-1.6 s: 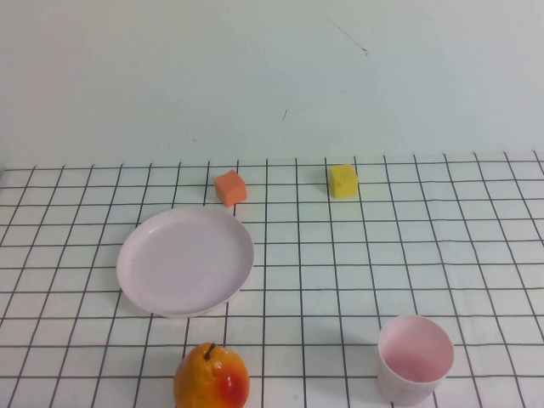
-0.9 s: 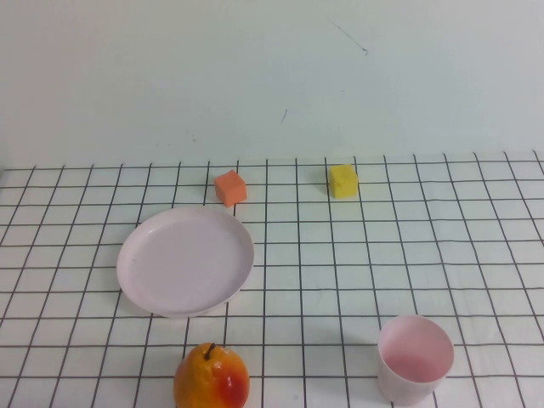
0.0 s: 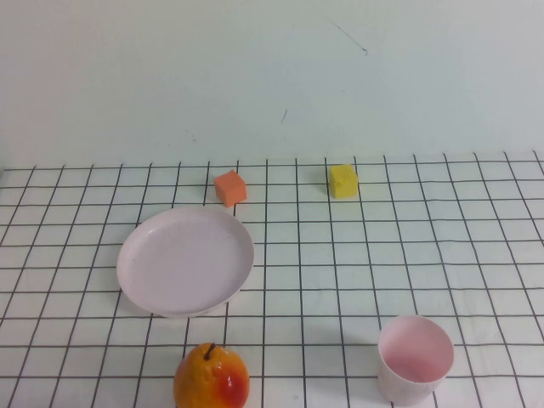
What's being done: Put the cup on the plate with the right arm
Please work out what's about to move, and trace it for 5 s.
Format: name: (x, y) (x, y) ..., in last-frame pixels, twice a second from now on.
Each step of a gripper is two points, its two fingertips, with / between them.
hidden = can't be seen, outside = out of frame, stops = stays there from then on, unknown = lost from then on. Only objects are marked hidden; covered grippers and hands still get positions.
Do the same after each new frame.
pink cup: (415, 360) (415, 360) (415, 360) (415, 360) (349, 276) (256, 219) (221, 229) (202, 236) (208, 234) stops
robot's right gripper: outside (519, 272)/(519, 272) (449, 302)/(456, 289) (424, 345)/(437, 321) (378, 281)/(379, 279) (245, 183)/(246, 182) (227, 226)/(227, 224) (212, 227)/(220, 214) (217, 188)/(225, 172) outside outside

